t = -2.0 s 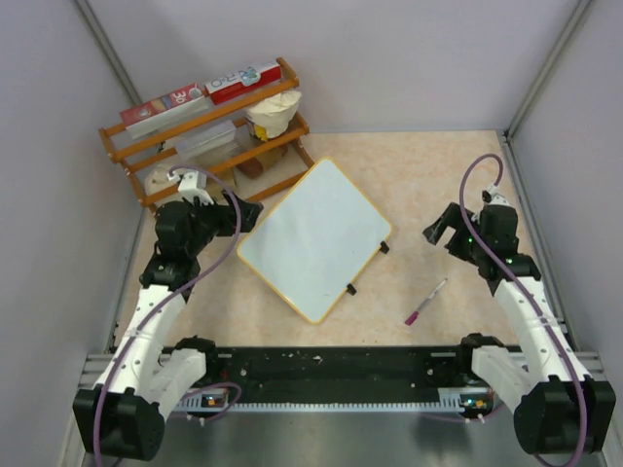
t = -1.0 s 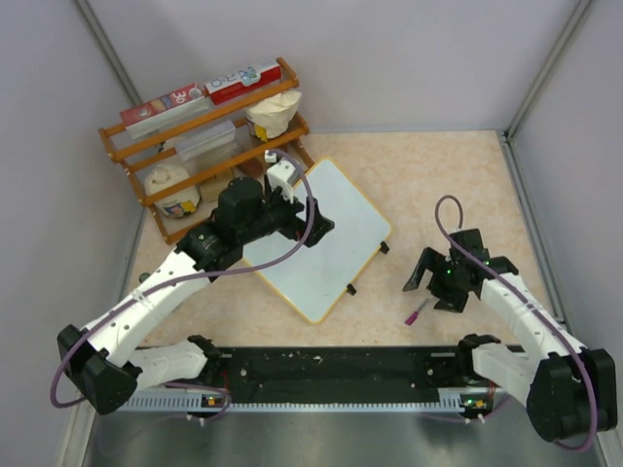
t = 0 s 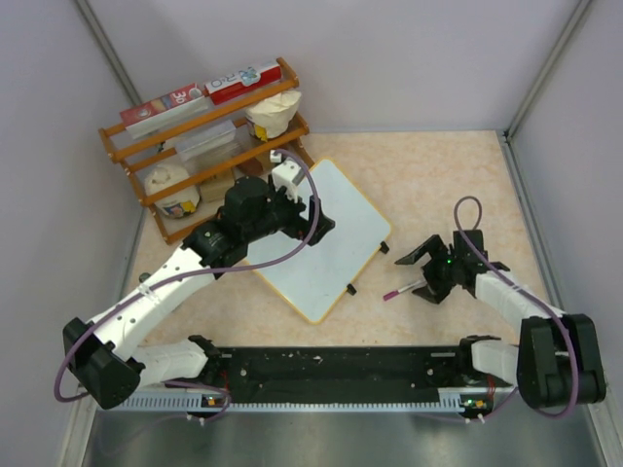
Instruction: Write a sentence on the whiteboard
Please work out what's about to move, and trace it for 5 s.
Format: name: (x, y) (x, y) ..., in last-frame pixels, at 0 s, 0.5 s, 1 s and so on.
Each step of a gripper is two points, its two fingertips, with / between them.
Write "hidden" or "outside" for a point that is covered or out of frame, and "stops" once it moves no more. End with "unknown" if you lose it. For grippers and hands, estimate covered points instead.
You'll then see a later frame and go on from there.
white marker with magenta end: (411, 287) (421, 280) (430, 273) (425, 284) (418, 289) (410, 294) (409, 296) (414, 296) (429, 299) stops
robot's left gripper: (306, 207)/(333, 223) (355, 251)/(363, 258) (409, 311)/(409, 311) (396, 300)/(396, 300) (391, 277)/(391, 277) (402, 278)/(402, 278) (368, 264)/(370, 265) (341, 235)/(363, 251) (328, 229)/(352, 248) (326, 235)/(350, 254) (325, 236)/(350, 256)
robot's right gripper: (397, 262)/(413, 289) (409, 242)/(428, 260) (423, 263)/(423, 263) (422, 276)/(423, 276) (419, 295)/(419, 296) (414, 299)/(415, 299) (405, 275)/(425, 284) (395, 283)/(405, 284) (398, 284)/(409, 285) (420, 283)/(432, 286) (426, 292)/(437, 295)

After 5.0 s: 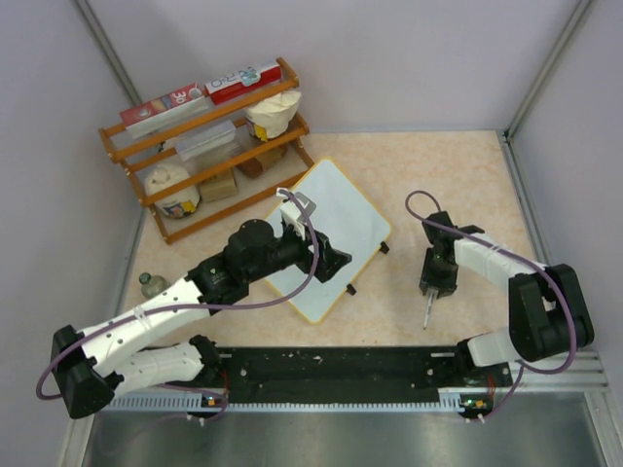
white marker with magenta end: (430, 299) (425, 287) (415, 247) (411, 209) (401, 200) (371, 181) (361, 196) (361, 201) (362, 206) (362, 214) (361, 219)
robot's left gripper: (325, 236)/(350, 256) (320, 239)/(346, 258) (343, 226)/(367, 247) (392, 231)/(407, 246) (401, 241)/(401, 242) (366, 215)/(366, 215) (347, 230)/(348, 230) (346, 236)/(346, 236) (346, 241)/(346, 242) (345, 247)/(345, 248) (345, 252)/(345, 252)
robot's right gripper: (426, 293)/(437, 295) (431, 295)/(432, 295) (410, 217)/(411, 218) (408, 211)/(408, 211) (407, 209)/(409, 210) (391, 199)/(409, 201) (356, 208)/(362, 202) (348, 212)/(348, 210) (351, 217)/(352, 214) (350, 220)/(350, 218) (350, 225)/(350, 223)

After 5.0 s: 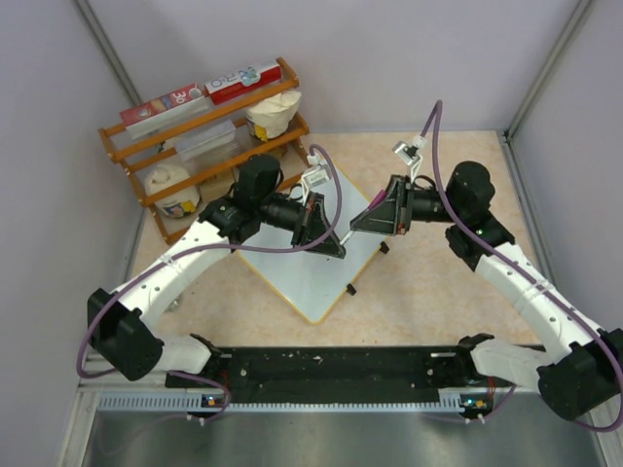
white marker with magenta end: (361, 219) (361, 221) (360, 223) (360, 226) (363, 230) (380, 242) (400, 249) (421, 249) stops
robot's left gripper: (345, 252)/(345, 252) (344, 254)/(344, 254) (344, 257)/(344, 257) (345, 260)/(345, 260) (343, 255)/(344, 263) (324, 251)/(333, 270) (351, 297)/(351, 297) (372, 288)/(372, 288) (360, 289)/(360, 289) (341, 297)/(341, 297) (328, 305)/(329, 305)
robot's right gripper: (350, 226)/(350, 224) (350, 230)/(350, 229) (348, 233)/(348, 232) (345, 235)/(345, 234) (346, 238)/(346, 238) (363, 231)/(364, 231) (393, 245)/(395, 245) (411, 247)/(413, 247) (416, 250)/(418, 250) (417, 248)/(419, 249) (415, 245)/(417, 245)

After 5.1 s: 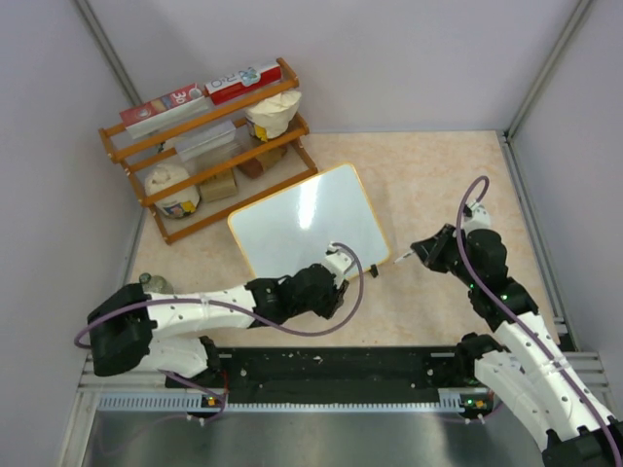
white marker with magenta end: (422, 248) (419, 245) (415, 244) (411, 242) (409, 239) (411, 238) stops
yellow-framed whiteboard: (310, 238) (310, 238) (310, 238) (310, 238) (314, 236) (321, 232) (329, 229) (328, 231) (326, 233) stops
robot's left gripper: (332, 294)/(341, 301) (286, 238)/(318, 247) (217, 248)/(247, 237) (239, 257)/(256, 245) (257, 247)/(260, 246) (267, 245)/(267, 245) (279, 244)/(280, 244) (278, 249)/(279, 249) (275, 252)/(276, 252) (249, 262)/(264, 259) (240, 251)/(266, 251)
robot's right gripper: (414, 244)/(416, 245) (413, 241)/(414, 242) (407, 241)/(409, 241) (403, 238)/(405, 238) (404, 234)/(405, 235) (406, 234)/(407, 234) stops

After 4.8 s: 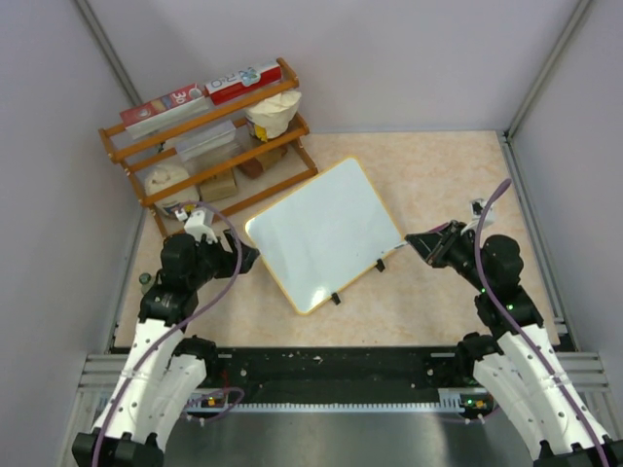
white marker with magenta end: (414, 238) (419, 240) (435, 241) (434, 245) (432, 246) (432, 245) stops
robot's left gripper: (234, 255)/(257, 252) (287, 263)/(312, 272) (344, 281)/(361, 299) (344, 293)/(360, 311) (330, 300)/(345, 315) (329, 299)/(346, 312) (346, 290)/(367, 302) (309, 302)/(333, 307) (297, 312)/(318, 312) (304, 301)/(318, 301) (307, 296)/(312, 296)
robot's right gripper: (408, 235)/(410, 235) (410, 236)/(412, 236) (430, 239)/(431, 239) (427, 243)/(429, 243) (426, 243)/(427, 244) stops

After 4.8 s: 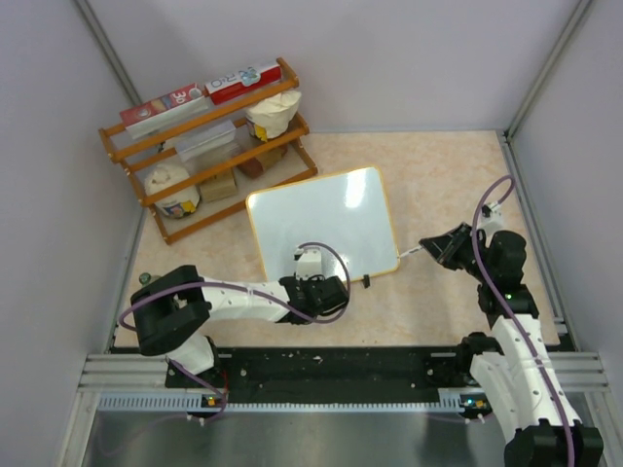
white marker with magenta end: (428, 243) (426, 244) (424, 244) (423, 243) (423, 241) (423, 239) (422, 240) (419, 241) (411, 241) (402, 240) (403, 238)
yellow-framed whiteboard: (323, 232) (330, 237) (338, 244) (350, 253) (356, 257) stops
robot's left gripper: (307, 297)/(312, 297) (308, 297)/(312, 297) (314, 309)/(319, 310) (325, 321)/(330, 321) (332, 325)/(351, 330) (334, 334)/(354, 342) (325, 314)/(352, 334) (312, 257)/(340, 270) (259, 229)/(285, 231) (239, 245)/(259, 237) (242, 250)/(260, 243)
robot's right gripper: (423, 240)/(424, 241) (422, 240)/(423, 241) (419, 240)/(420, 241) (419, 239)/(420, 239) (419, 237)/(420, 237) (420, 235)/(421, 235) (418, 237)/(419, 237) (416, 238)/(417, 239) (406, 242)/(407, 242) (392, 238)/(394, 238) (394, 235)/(396, 235)

